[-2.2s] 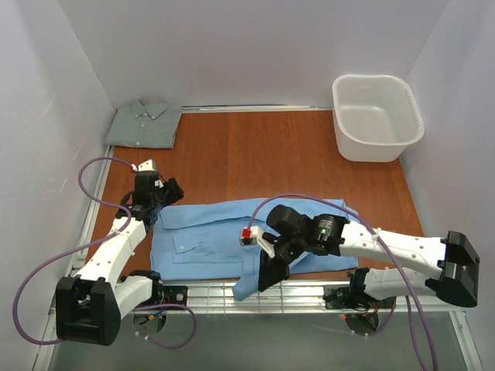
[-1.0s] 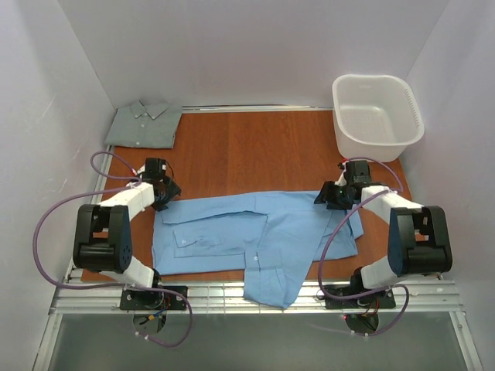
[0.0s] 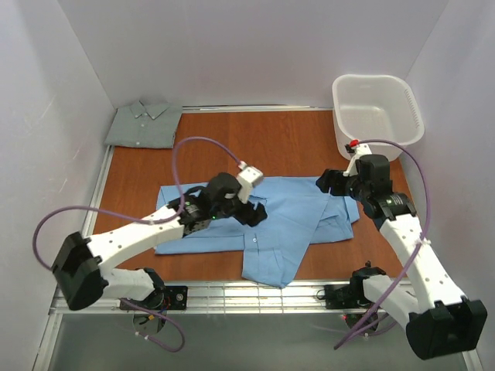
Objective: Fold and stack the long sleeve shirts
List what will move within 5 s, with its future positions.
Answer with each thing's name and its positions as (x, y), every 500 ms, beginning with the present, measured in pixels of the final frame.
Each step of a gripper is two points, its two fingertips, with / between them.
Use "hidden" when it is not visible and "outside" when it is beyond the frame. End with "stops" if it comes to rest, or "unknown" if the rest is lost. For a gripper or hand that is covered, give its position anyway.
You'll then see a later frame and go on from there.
left gripper: (266, 216)/(254, 226) (272, 224)/(259, 234) (278, 232)/(263, 242) (285, 240)/(268, 250) (300, 222)/(282, 232) (297, 192)/(283, 202) (256, 166)/(246, 175) (209, 175)/(196, 182) (195, 179)/(180, 188) (189, 182)/(174, 192) (187, 178)/(171, 188)
right gripper: (316, 183)/(325, 192) (317, 189)/(325, 198) (317, 195)/(326, 204) (318, 200)/(326, 209) (319, 200)/(327, 209) (320, 199)/(327, 208) (316, 199)/(325, 209) (304, 207)/(315, 214) (292, 216)/(304, 219) (289, 212)/(301, 215) (282, 209)/(296, 212)

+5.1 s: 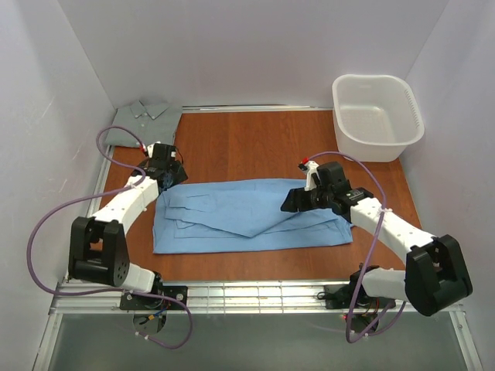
light blue long sleeve shirt: (254, 216) (254, 216) (254, 216) (254, 216) (254, 215) (253, 215) (252, 214) (250, 210) (243, 199) (237, 199) (244, 196)
left gripper: (186, 178)/(170, 188) (187, 180)/(170, 191) (188, 181)/(170, 194) (193, 180)/(174, 192) (191, 179)/(172, 193) (186, 173)/(167, 184) (189, 179)/(169, 187) (194, 195)/(172, 205) (196, 206)/(178, 218) (199, 215)/(181, 226) (204, 225)/(188, 233)
right gripper: (281, 209)/(295, 212) (292, 202)/(305, 206) (303, 194)/(316, 199) (310, 183)/(324, 189) (318, 178)/(333, 186) (312, 178)/(324, 187) (300, 189)/(310, 195) (291, 197)/(303, 200) (278, 167)/(287, 169) (263, 175)/(270, 177) (264, 193)/(271, 193)

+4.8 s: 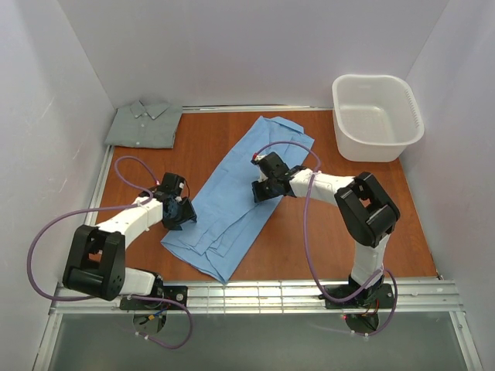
light blue long sleeve shirt: (237, 199) (258, 192) (263, 191) (263, 191) (263, 191) (263, 191) (263, 191) (263, 191) (264, 188) (267, 183) (268, 182)
left gripper: (196, 221)/(180, 230) (221, 233)/(205, 240) (227, 230)/(211, 237) (221, 231)/(206, 238) (219, 233)/(205, 240) (217, 234)/(205, 241) (218, 235)/(205, 241) (218, 235)/(204, 242) (220, 236)/(205, 243) (225, 234)/(211, 242) (226, 237)/(213, 245)
right gripper: (254, 200)/(261, 200) (282, 179)/(289, 180) (262, 200)/(271, 205) (242, 226)/(254, 233) (238, 241)/(253, 248) (236, 252)/(253, 259) (241, 246)/(257, 253) (255, 224)/(268, 234) (271, 212)/(279, 222) (287, 202)/(292, 210) (296, 242)/(305, 242)

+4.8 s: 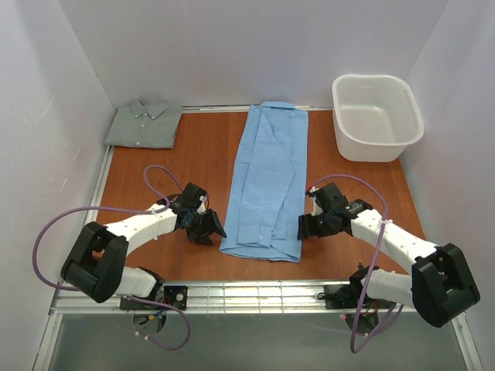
light blue long sleeve shirt: (268, 182) (268, 182) (268, 182) (265, 188) (262, 189) (263, 178) (263, 166) (264, 160) (263, 157) stops
left gripper: (226, 237)/(212, 245) (227, 238)/(216, 246) (227, 243)/(221, 245) (222, 247)/(218, 249) (220, 243)/(217, 244) (226, 204)/(223, 207) (232, 166)/(230, 169) (237, 146)/(234, 149) (236, 147)/(234, 150) (238, 140)/(231, 145) (238, 147)/(228, 152)
right gripper: (299, 238)/(304, 237) (292, 250)/(308, 250) (295, 252)/(300, 253) (296, 256)/(300, 257) (296, 251)/(300, 252) (297, 214)/(300, 215) (297, 177)/(301, 178) (299, 157)/(302, 158) (297, 157)/(300, 158) (295, 150)/(305, 151) (291, 156)/(305, 158)

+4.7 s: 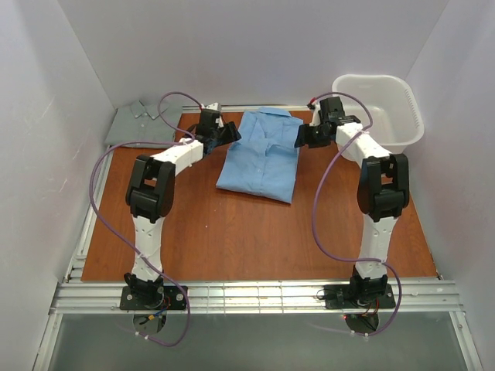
light blue long sleeve shirt: (262, 155) (262, 155) (262, 155) (263, 156) (263, 167) (262, 183) (262, 186) stops
left gripper: (241, 137)/(230, 143) (237, 153)/(226, 158) (233, 170)/(223, 174) (230, 181)/(220, 185) (231, 200)/(223, 203) (237, 219)/(228, 222) (244, 207)/(233, 211) (250, 201)/(237, 205) (247, 200)/(234, 204) (234, 186)/(224, 192) (236, 176)/(226, 181)
right gripper: (295, 146)/(309, 148) (289, 162)/(303, 165) (283, 179)/(297, 183) (282, 194)/(293, 197) (290, 210)/(296, 212) (291, 216)/(297, 218) (278, 198)/(285, 200) (265, 178)/(272, 181) (264, 169)/(271, 173) (281, 179)/(288, 182) (291, 205)/(299, 211)

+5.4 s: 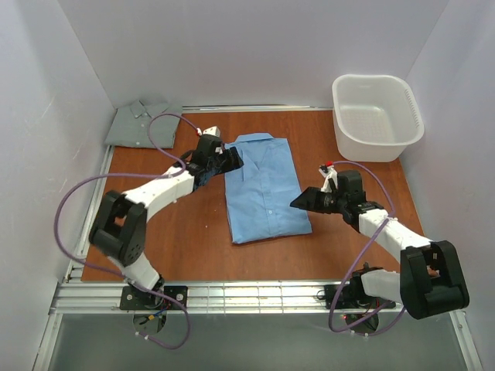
light blue long sleeve shirt: (265, 189) (266, 189) (268, 188) (268, 187) (268, 186) (271, 185) (274, 184) (275, 184) (278, 185) stops
left gripper: (243, 164)/(230, 171) (252, 204)/(240, 209) (238, 209)/(228, 216) (242, 179)/(230, 186) (244, 185)/(234, 191) (249, 180)/(238, 185) (255, 175)/(243, 179) (256, 186)/(244, 191) (250, 212)/(238, 218) (256, 211)/(240, 217) (255, 210)/(240, 215)
right gripper: (290, 204)/(299, 208) (272, 218)/(279, 221) (269, 216)/(277, 220) (263, 181)/(271, 184) (263, 185)/(270, 190) (278, 181)/(285, 187) (293, 178)/(300, 184) (267, 180)/(274, 185) (269, 196)/(276, 202) (283, 200)/(291, 205) (298, 204)/(306, 210)

